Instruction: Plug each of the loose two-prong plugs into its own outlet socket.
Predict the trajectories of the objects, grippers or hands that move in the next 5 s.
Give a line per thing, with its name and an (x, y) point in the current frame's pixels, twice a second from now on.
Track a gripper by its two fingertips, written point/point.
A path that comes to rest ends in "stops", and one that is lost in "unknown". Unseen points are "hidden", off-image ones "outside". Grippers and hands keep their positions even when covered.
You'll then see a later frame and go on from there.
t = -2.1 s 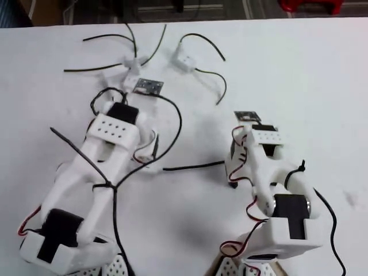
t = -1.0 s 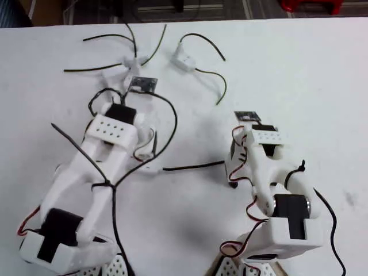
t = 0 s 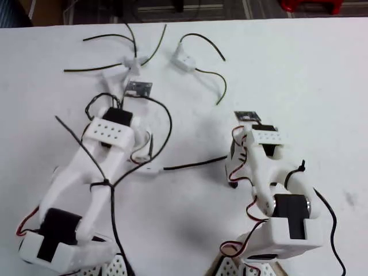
left gripper: (127, 152)/(143, 156) (121, 128)/(141, 134) (115, 104)/(139, 111) (109, 81)/(137, 89) (80, 126)/(111, 130) (80, 143)/(110, 145) (74, 137)/(97, 130) (70, 133)/(91, 124) (67, 135)/(87, 126) (60, 140)/(80, 129) (56, 144)/(75, 132)
right gripper: (231, 158)/(239, 158) (230, 158)/(238, 159) (230, 158)/(238, 159) (230, 159)/(238, 159) (228, 159)/(236, 159) (205, 152)/(217, 150) (197, 125)/(213, 120) (166, 132)/(183, 125) (139, 155)/(155, 145) (130, 162)/(145, 151) (125, 156)/(140, 147)

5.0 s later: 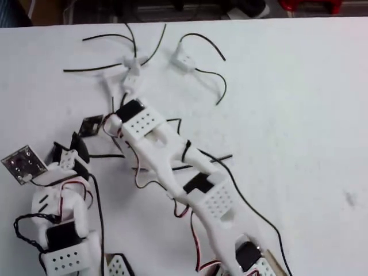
white socket and plug with long black leads: (145, 165) (143, 164) (139, 164) (136, 164) (143, 161) (151, 159) (156, 156) hidden (161, 148) (159, 142) (162, 144)
left gripper: (56, 144)/(75, 132) (54, 144)/(72, 132) (50, 147)/(68, 135) (47, 150)/(65, 137) (45, 147)/(61, 135) (43, 144)/(56, 134) (38, 143)/(50, 134) (26, 149)/(37, 139) (24, 151)/(34, 140) stops
right gripper: (125, 156)/(140, 147) (125, 159)/(139, 150) (121, 162)/(135, 153) (118, 166)/(132, 156) (130, 154)/(145, 145) (142, 141)/(157, 133) (149, 137)/(164, 130) (132, 166)/(146, 157) (146, 148)/(157, 141) (156, 126)/(166, 122) (150, 133)/(160, 128)

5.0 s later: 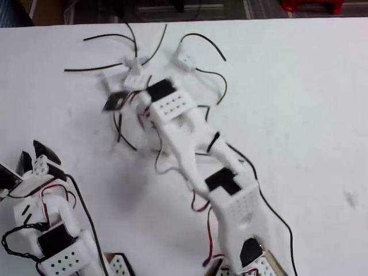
white socket and plug with long black leads: (162, 144) (162, 138) (161, 133) (169, 113) (187, 88) (188, 83) stops
white socket and plug with curved black leads: (185, 60) (185, 60) (185, 60) (185, 60) (186, 59) (192, 53) stops
left gripper: (24, 151)/(34, 140) (23, 151)/(33, 140) (24, 150)/(35, 139) (24, 150)/(35, 139) (25, 149)/(35, 138) (29, 147)/(40, 136) (34, 144)/(46, 134) (34, 137)/(47, 128) (12, 125)/(28, 115) (0, 175)/(16, 165) (11, 227)/(35, 222)
right gripper: (150, 133)/(160, 128) (149, 137)/(159, 132) (149, 133)/(158, 127) (157, 114)/(166, 109) (185, 86)/(195, 84) (191, 74)/(203, 71) (201, 35)/(223, 24) (246, 61)/(276, 40) (367, 187)/(367, 194) (367, 147)/(367, 167) outside

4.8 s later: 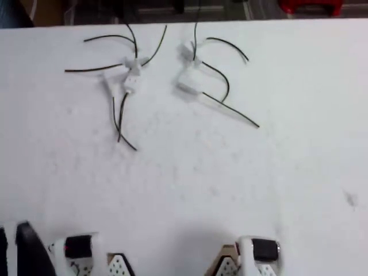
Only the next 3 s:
left gripper: (0, 227)/(24, 222) (28, 227)/(51, 221) (51, 178)/(73, 177) (62, 165)/(80, 162) (75, 156)/(88, 152) (90, 180)/(103, 178) (94, 190)/(107, 189)
right gripper: outside (313, 257)/(367, 264) (271, 166)/(349, 163) (261, 162)/(318, 157) (248, 163)/(278, 157) (230, 183)/(242, 178) (231, 191)/(243, 187)

